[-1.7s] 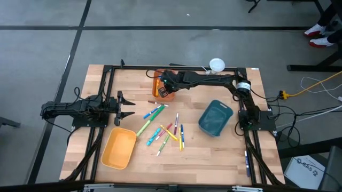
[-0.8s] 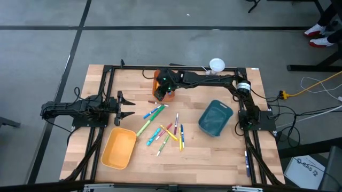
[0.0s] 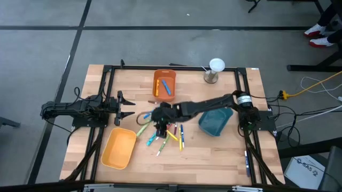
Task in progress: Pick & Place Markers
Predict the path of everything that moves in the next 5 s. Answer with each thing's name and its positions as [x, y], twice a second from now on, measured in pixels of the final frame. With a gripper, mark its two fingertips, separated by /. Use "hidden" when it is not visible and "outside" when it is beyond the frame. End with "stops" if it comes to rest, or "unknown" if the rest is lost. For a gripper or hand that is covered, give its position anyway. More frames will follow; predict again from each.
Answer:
robot's right gripper: [154, 126]/[155, 120] [161, 134]/[164, 128] [166, 135]/[169, 130] [166, 134]/[169, 129] [168, 133]/[169, 132] [168, 135]/[168, 134] [166, 135]/[166, 133] [167, 135]/[167, 134] [178, 134]/[178, 133] [187, 124]/[188, 123] [202, 121]/[203, 120]

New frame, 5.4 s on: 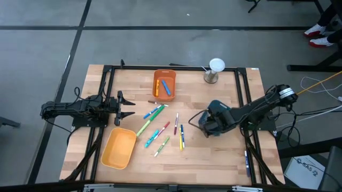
robot's right gripper: [210, 120]/[211, 119] [216, 117]/[218, 116] [216, 117]/[220, 116] [212, 116]/[218, 115] [194, 116]/[199, 115] [165, 130]/[167, 126] [164, 146]/[167, 142] [174, 142]/[179, 139] [178, 140]/[183, 138] [178, 139]/[183, 137] [172, 139]/[177, 137]

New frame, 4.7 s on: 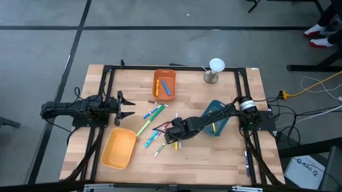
yellow marker: [176, 139] [176, 139] [177, 139] [177, 138] hidden hidden hidden hidden hidden [214, 120] [215, 119]
blue and white pen: [179, 136] [182, 136] [185, 136] [188, 134] [192, 131] [194, 130] stops
purple and white marker: [175, 124] [171, 123] [167, 121] [166, 121] [165, 120] stops
robot's right gripper: [174, 138]/[179, 136] [173, 141]/[178, 139] [177, 141]/[179, 139] [180, 129]/[181, 128] [169, 128]/[169, 127] [164, 124]/[165, 124] [179, 118]/[180, 117] [179, 116]/[180, 115] [200, 112]/[201, 112] [216, 116]/[217, 116] [214, 115]/[214, 115]

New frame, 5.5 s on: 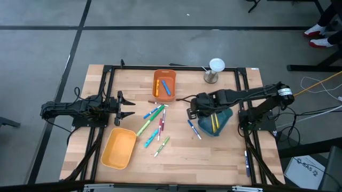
yellow marker: [213, 122] [213, 122] [213, 122] [218, 120] [223, 117] stops
yellow marker: [216, 117] [216, 117] [216, 117] [221, 115] [226, 113] stops
teal plastic bin: [215, 118] [215, 118] [215, 118] [220, 116] [224, 114] stops
robot's right gripper: [196, 114]/[197, 114] [188, 108]/[189, 107] [185, 123]/[187, 122] [187, 127]/[192, 125] [201, 125]/[205, 122] [188, 117]/[191, 112] [180, 119]/[183, 114] [182, 123]/[185, 117] [183, 124]/[185, 118] [181, 125]/[184, 120] [188, 130]/[192, 125]

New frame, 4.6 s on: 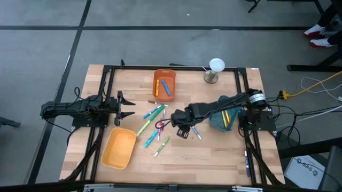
blue and white pen: [194, 130] [194, 130] [194, 130] [194, 130] [197, 130] [195, 131] [183, 127] [162, 125] hidden [142, 128] [141, 127]
robot's right gripper: [183, 126]/[186, 121] [188, 129]/[192, 125] [189, 127]/[193, 123] [189, 125]/[193, 121] [193, 130]/[196, 128] [193, 129]/[194, 129] [177, 122]/[178, 121] [153, 121]/[154, 120] [141, 123]/[142, 121] [139, 127]/[139, 125] [138, 125]/[138, 124]

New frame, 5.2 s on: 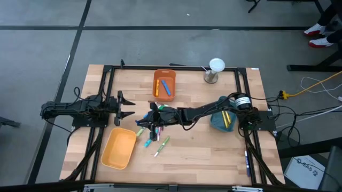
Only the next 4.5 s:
blue and white pen: [141, 126] [141, 121] [141, 116] [139, 108] [137, 106] [136, 104] [136, 104] [135, 106] [126, 123] [114, 142]
robot's left gripper: [136, 105]/[135, 112] [136, 105]/[135, 112] [135, 100]/[135, 107] [136, 105]/[135, 112] [137, 102]/[137, 109] [140, 101]/[140, 107] [140, 105]/[140, 106] [138, 108]/[138, 109] [126, 126]/[126, 126] [113, 144]/[113, 145]
robot's right gripper: [137, 124]/[137, 123] [137, 123]/[137, 122] [138, 115]/[138, 113] [136, 106]/[136, 105] [135, 104]/[135, 102] [135, 102]/[135, 101] [135, 103]/[135, 101] [138, 113]/[138, 107] [145, 120]/[144, 113] [145, 121]/[145, 114]

